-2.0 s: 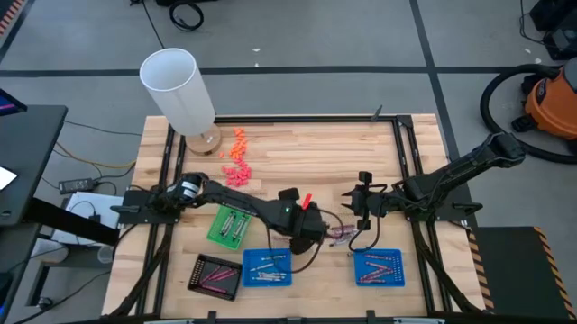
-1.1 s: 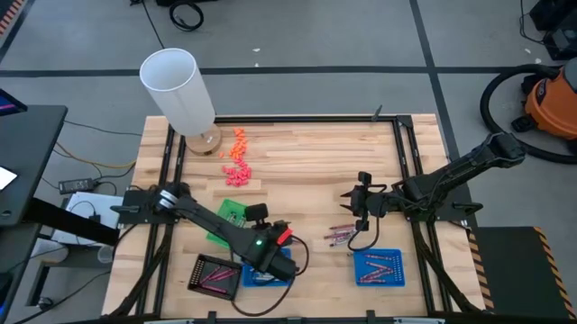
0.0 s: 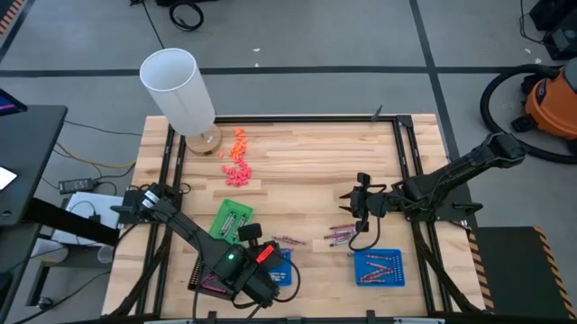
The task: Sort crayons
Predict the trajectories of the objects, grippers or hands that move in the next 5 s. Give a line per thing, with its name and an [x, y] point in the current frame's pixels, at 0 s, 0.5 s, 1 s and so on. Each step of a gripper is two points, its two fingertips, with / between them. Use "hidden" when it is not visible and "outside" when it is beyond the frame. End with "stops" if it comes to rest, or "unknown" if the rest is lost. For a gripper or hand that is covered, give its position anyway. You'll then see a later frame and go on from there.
magenta crayon: hidden hidden [319, 257] hidden hidden hidden hidden hidden [219, 273] stops
robot's left gripper: [268, 255]/[268, 255] [277, 257]/[277, 257] [296, 252]/[296, 252] [257, 263]/[258, 263] [214, 271]/[214, 271] [207, 266]/[207, 267] [209, 265]/[209, 273] [247, 238]/[248, 248] [300, 222]/[300, 231] [317, 220]/[318, 229] [310, 237]/[311, 246]

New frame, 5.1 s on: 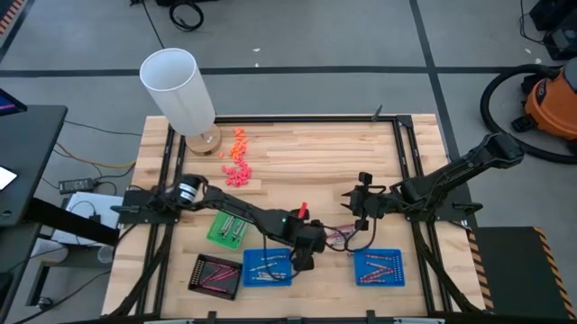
robot's left gripper: [311, 237]/[311, 246] [308, 231]/[309, 240] [301, 229]/[301, 238] [298, 229]/[298, 238] [306, 238]/[305, 246] [308, 234]/[307, 243] [307, 235]/[306, 243] [311, 232]/[310, 241] [302, 239]/[301, 247] stops
robot's right gripper: [341, 203]/[342, 196] [341, 204]/[342, 197] [340, 201]/[342, 194] [340, 201]/[341, 194] [338, 203]/[339, 195] [340, 220]/[340, 212] [338, 216]/[338, 208] [339, 211]/[339, 204] [337, 209]/[337, 202] stops

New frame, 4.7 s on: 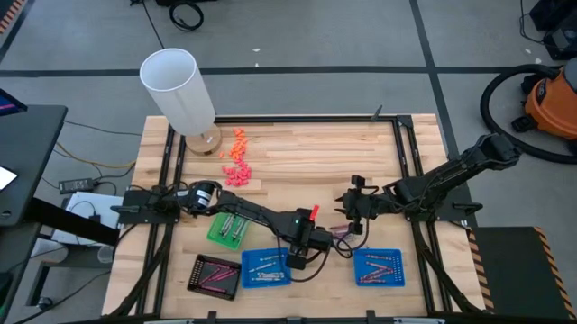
robot's left gripper: [305, 236]/[303, 245] [306, 235]/[304, 242] [304, 237]/[302, 244] [303, 239]/[303, 239] [311, 224]/[311, 225] [330, 220]/[330, 221] [353, 235]/[353, 236] [366, 224]/[366, 225] [377, 218]/[377, 219] [375, 218]/[376, 219] [342, 218]/[341, 231]
robot's right gripper: [335, 209]/[335, 201] [335, 209]/[336, 202] [335, 210]/[335, 202] [335, 210]/[335, 203] [340, 208]/[340, 201] [350, 216]/[350, 208] [355, 212]/[356, 204] [358, 224]/[357, 216] [359, 221]/[359, 212] [359, 222]/[359, 221] [361, 238]/[361, 236]

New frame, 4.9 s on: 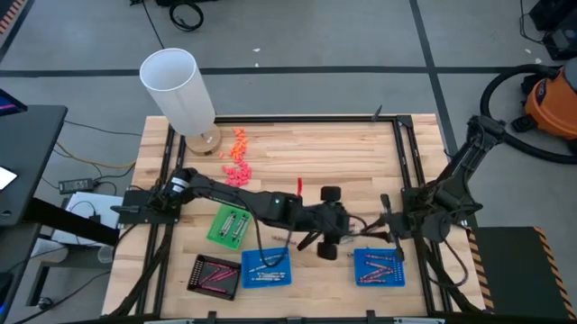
light pink crayon: [358, 234] [364, 244] [370, 254] [375, 262] stops
robot's left gripper: [354, 214]/[353, 228] [327, 226]/[327, 239] [321, 231]/[321, 243] [311, 232]/[312, 243] [309, 225]/[308, 236] [301, 224]/[299, 235] [299, 217]/[300, 228] [307, 216]/[309, 228] [310, 216]/[311, 228] [308, 216]/[310, 228] [305, 214]/[306, 225]
robot's right gripper: [361, 232]/[360, 230] [374, 262]/[374, 260] [384, 272]/[382, 266] [368, 248]/[367, 240] [356, 231]/[356, 224] [349, 230]/[348, 223] [343, 228]/[342, 222] [344, 227]/[344, 221] [345, 224]/[345, 217] [347, 227]/[346, 220] [347, 228]/[346, 222]

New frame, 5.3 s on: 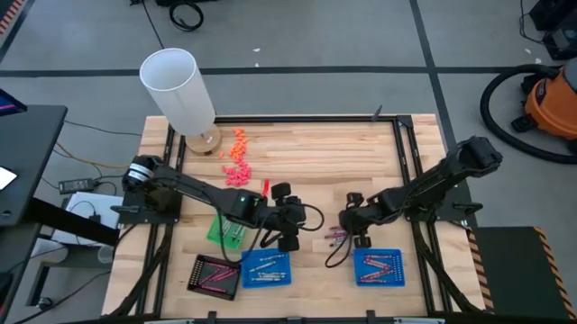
dark pink crayon: [342, 227] [342, 227] [343, 222] [343, 218] [340, 219] [336, 217] [333, 215] [332, 215] [332, 215] [331, 215] [327, 217]
robot's left gripper: [303, 210]/[305, 222] [305, 200]/[308, 212] [301, 215]/[304, 226] [304, 214]/[307, 226] [316, 212]/[318, 224] [315, 201]/[318, 213] [316, 208]/[317, 220] [323, 207]/[324, 220] [324, 208]/[325, 219] [326, 215]/[326, 217] [322, 220]/[322, 221]
robot's right gripper: [346, 229]/[345, 222] [346, 226]/[345, 221] [346, 221]/[346, 221] [346, 218]/[346, 217] [344, 222]/[343, 220] [339, 217]/[339, 215] [332, 216]/[332, 215] stops

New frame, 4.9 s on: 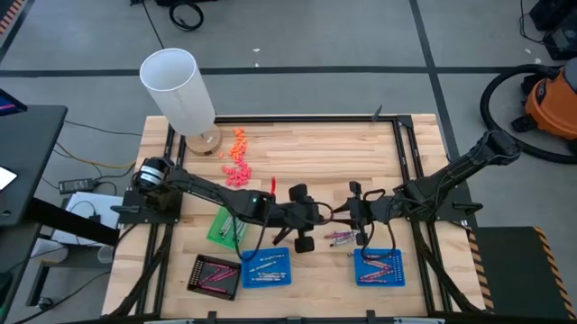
dark pink crayon: [327, 217] hidden hidden hidden hidden hidden hidden hidden [213, 278] stops
robot's left gripper: [324, 218]/[324, 219] [294, 240]/[294, 241] [247, 262]/[248, 265] [215, 269]/[217, 272] [207, 266]/[209, 268] [194, 274]/[197, 276] [200, 275]/[203, 277] [215, 268]/[222, 277] [247, 260]/[251, 270] [290, 236]/[293, 246] [299, 232]/[301, 242]
robot's right gripper: [331, 220]/[331, 213] [330, 221]/[329, 212] [330, 223]/[328, 214] [330, 219]/[329, 211] [332, 213]/[332, 205] [331, 212]/[331, 203] [327, 206]/[327, 198] [326, 211]/[326, 203] [329, 231]/[326, 223] [330, 240]/[328, 233] [330, 233]/[328, 226]

